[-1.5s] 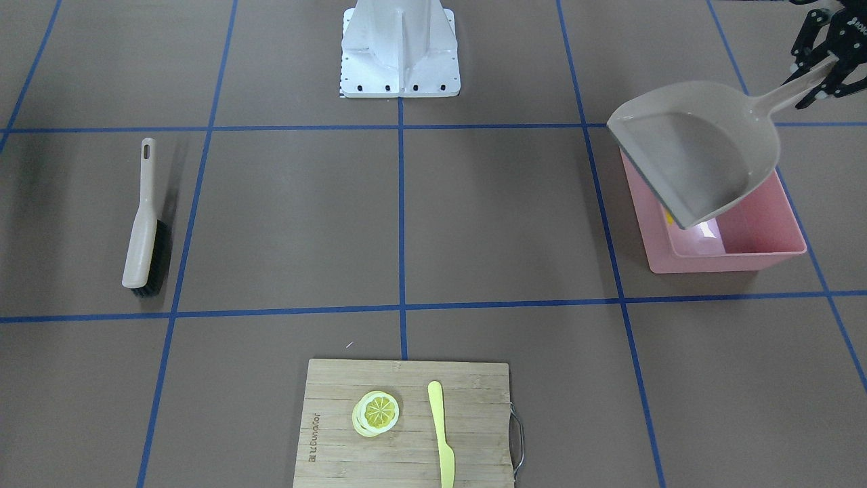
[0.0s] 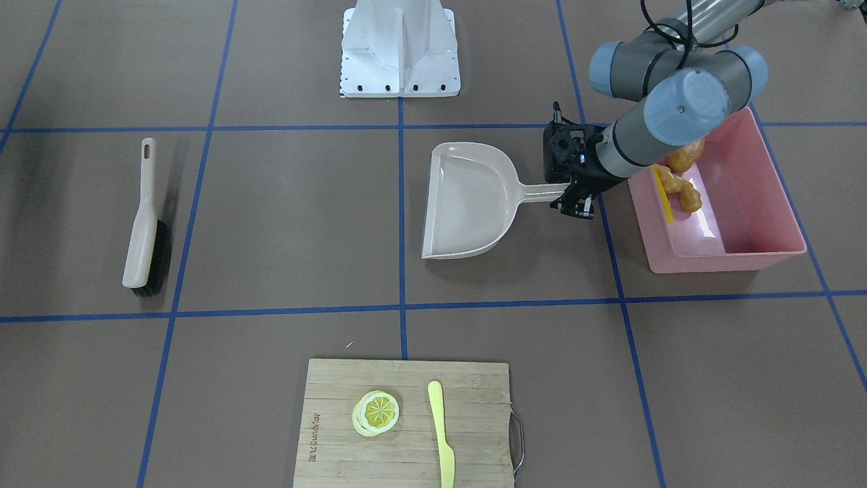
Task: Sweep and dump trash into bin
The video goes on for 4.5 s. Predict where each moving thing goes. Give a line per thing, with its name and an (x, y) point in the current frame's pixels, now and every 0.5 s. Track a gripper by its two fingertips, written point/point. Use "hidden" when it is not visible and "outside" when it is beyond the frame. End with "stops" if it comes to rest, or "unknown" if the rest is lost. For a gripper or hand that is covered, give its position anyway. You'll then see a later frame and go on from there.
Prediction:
robot's left gripper: (552, 209)/(551, 192) (551, 214)/(549, 197) (550, 227)/(547, 184) (566, 225)/(558, 178) (669, 226)/(644, 180) (819, 215)/(771, 182) outside/(851, 180) outside outside outside

